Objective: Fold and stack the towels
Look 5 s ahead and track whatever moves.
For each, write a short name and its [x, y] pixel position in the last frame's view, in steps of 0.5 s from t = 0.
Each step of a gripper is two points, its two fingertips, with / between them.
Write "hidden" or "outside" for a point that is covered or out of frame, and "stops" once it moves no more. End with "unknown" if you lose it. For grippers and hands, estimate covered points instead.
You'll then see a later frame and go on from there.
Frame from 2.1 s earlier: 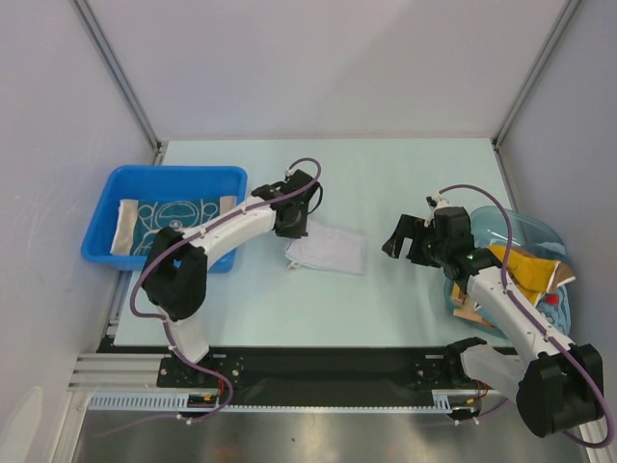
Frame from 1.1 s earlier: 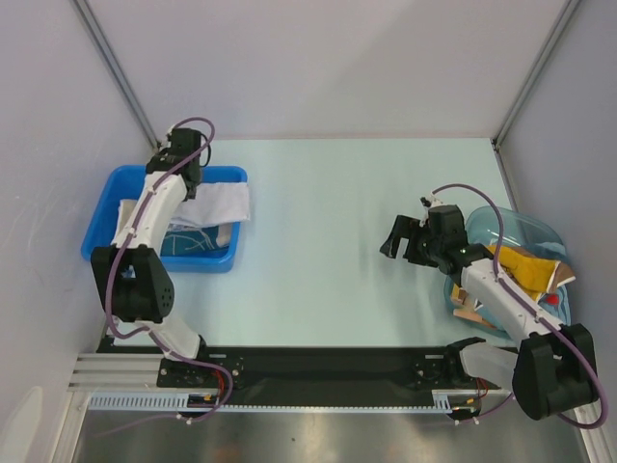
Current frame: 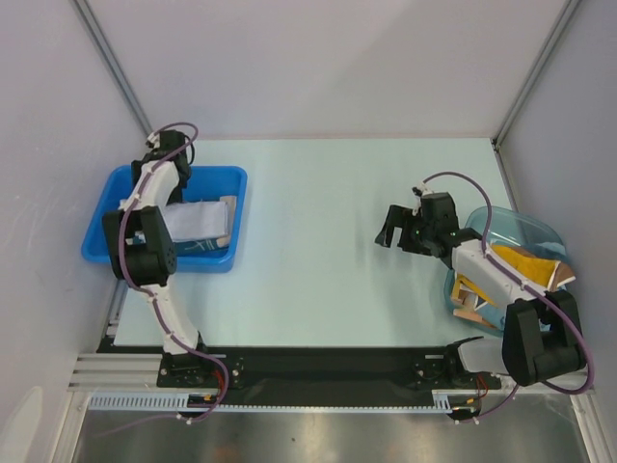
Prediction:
yellow and brown bear towel: [511, 276] [511, 276] [511, 276] [509, 274] [465, 210] [406, 197] [360, 257] [360, 257] [360, 257] [360, 258] [362, 268]
robot's left gripper: [133, 204]/[160, 205] [222, 181]/[255, 183] [258, 181]/[291, 186] [265, 194]/[294, 199] [255, 195]/[286, 199] [245, 200]/[277, 203] [263, 211]/[288, 213] [308, 214]/[330, 217] [315, 230]/[337, 232] [324, 232]/[329, 232] [314, 268]/[332, 270]
robot's right gripper: [377, 240]/[405, 245] [415, 201]/[446, 213] [504, 231]/[520, 258] [507, 259]/[511, 269] [482, 142]/[483, 143] [354, 242]/[356, 242] [369, 243]/[388, 247] [388, 229]/[400, 236] [391, 219]/[402, 225] [392, 223]/[397, 225] [390, 231]/[390, 231]

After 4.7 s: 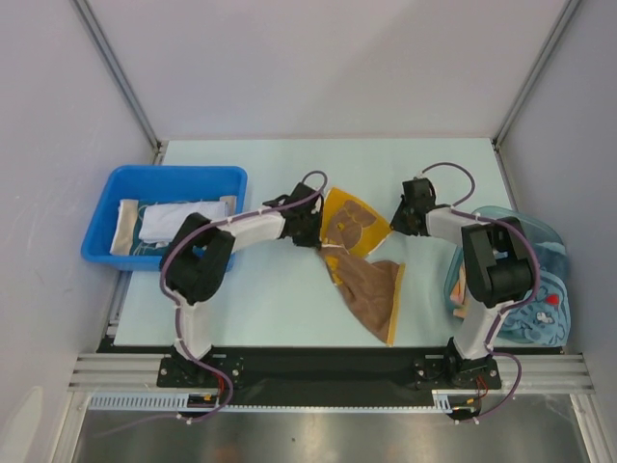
yellow and brown bear towel: [362, 263] [362, 273] [362, 276] [362, 276] [362, 274] [359, 207] [353, 164] [339, 209] [329, 238] [327, 243] [326, 252]
robot's left gripper: [320, 247]/[320, 247] [312, 239]/[333, 241] [311, 220]/[329, 224] [313, 219]/[324, 221] [320, 219]/[320, 219] [311, 117]/[311, 117] [305, 169]/[305, 169] [311, 162]/[311, 162] [318, 152]/[318, 152] [308, 168]/[308, 168] [292, 208]/[292, 208]
robot's right gripper: [395, 227]/[395, 227] [384, 236]/[388, 237] [380, 233]/[393, 238] [387, 233]/[394, 235] [388, 226]/[388, 226] [414, 107]/[414, 107] [457, 156]/[457, 156] [432, 146]/[432, 146] [385, 156]/[385, 156] [384, 168]/[384, 168] [372, 224]/[372, 224]

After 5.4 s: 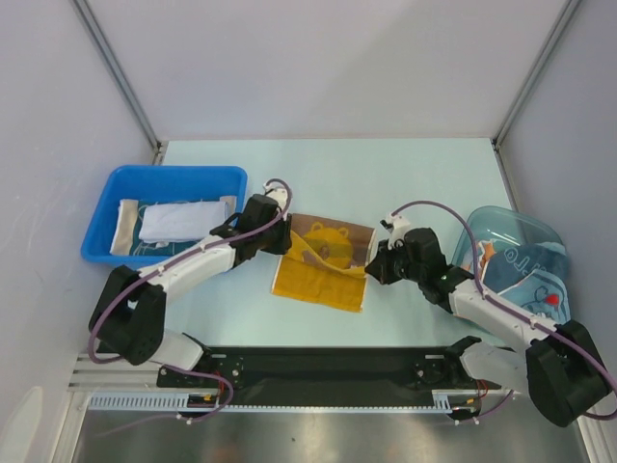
yellow and brown bear towel: [324, 262] [323, 263] [323, 264] [323, 265] [323, 266] [323, 266] [325, 254] [326, 247] [324, 258] [322, 264] [321, 266]
robot's left gripper: [282, 242]/[290, 243] [278, 251]/[299, 250] [282, 242]/[300, 240] [290, 242]/[301, 240] [291, 250]/[296, 249] [293, 246]/[293, 246] [299, 174]/[299, 174] [301, 188]/[301, 188] [289, 230]/[289, 230] [280, 263]/[285, 263] [272, 269]/[285, 268]
robot's right gripper: [366, 269]/[366, 269] [356, 283]/[356, 283] [358, 290]/[358, 290] [356, 292]/[356, 292] [356, 294]/[356, 294] [358, 292]/[358, 292] [381, 174]/[381, 174] [372, 192]/[372, 192] [367, 250]/[367, 250] [363, 285]/[363, 285] [363, 291]/[363, 291]

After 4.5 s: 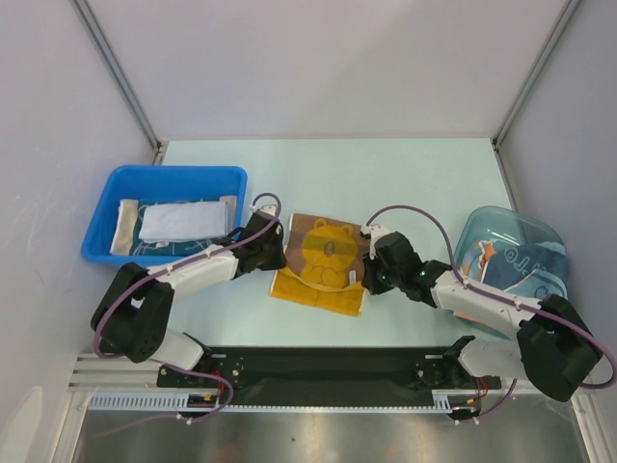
yellow and brown bear towel: [322, 264] [322, 266] [321, 267] [321, 267] [322, 268] [321, 272] [323, 274] stops
robot's left gripper: [283, 262]/[285, 262] [272, 269]/[286, 267] [274, 275]/[284, 274] [277, 277]/[279, 277] [278, 267]/[278, 267] [274, 280]/[274, 280] [274, 275]/[274, 275] [270, 291]/[270, 291] stops
robot's right gripper: [363, 283]/[363, 283] [363, 291]/[363, 291] [363, 291]/[363, 291] [363, 291]/[363, 291] [364, 289]/[364, 289] [358, 307]/[358, 307] [351, 308]/[351, 308] [353, 324]/[355, 324] [359, 289]/[369, 289] [377, 262]/[387, 264] [375, 256]/[385, 257]

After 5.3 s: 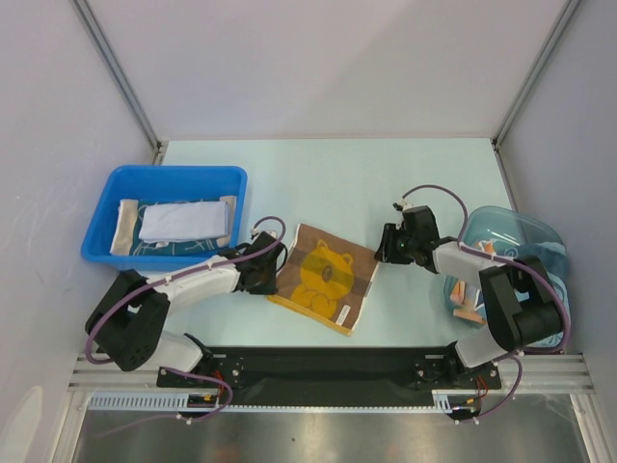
yellow and brown bear towel: [325, 279] [325, 278] [326, 278] [326, 278] [326, 278] [326, 278] [326, 278] [326, 278] [327, 278] [339, 253] [352, 178]
robot's left gripper: [266, 291]/[271, 291] [265, 291]/[272, 291] [280, 237]/[300, 243] [293, 221]/[308, 229] [301, 222]/[312, 230] [301, 221]/[312, 229] [304, 216]/[312, 223] [301, 220]/[310, 227] [309, 227]/[309, 227] [312, 206]/[312, 206] [302, 159]/[302, 159]
robot's right gripper: [376, 256]/[385, 256] [382, 254]/[382, 254] [379, 247]/[388, 248] [374, 250]/[381, 250] [377, 251]/[386, 251] [383, 253]/[385, 253] [384, 254]/[384, 254] [384, 254]/[384, 254] [383, 252]/[383, 252] [390, 219]/[390, 219] [413, 161]/[413, 161]

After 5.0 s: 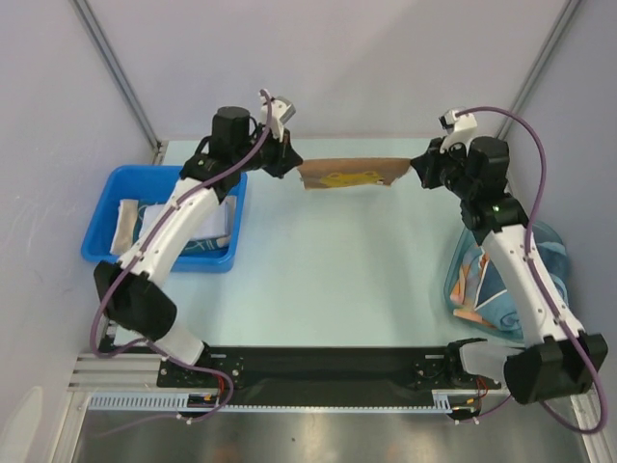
yellow and brown bear towel: [353, 173] [344, 242] [335, 247] [333, 246] [333, 246] [333, 246] [333, 246] [334, 245] [339, 249] stops
robot's left gripper: [301, 160]/[301, 160] [291, 192]/[291, 192] [300, 213]/[300, 213] [287, 189]/[302, 191] [279, 257]/[293, 259] [280, 273]/[291, 273] [286, 275]/[288, 275] [288, 273]/[288, 273] [296, 283]/[296, 283] [292, 284]/[304, 283] [294, 234]/[307, 233]
robot's right gripper: [414, 160]/[414, 160] [405, 193]/[405, 193] [379, 218]/[379, 218] [381, 190]/[393, 191] [375, 260]/[381, 261] [376, 274]/[381, 275] [375, 274]/[378, 275] [378, 269]/[378, 269] [388, 273]/[388, 273] [385, 274]/[390, 274] [384, 263]/[388, 264]

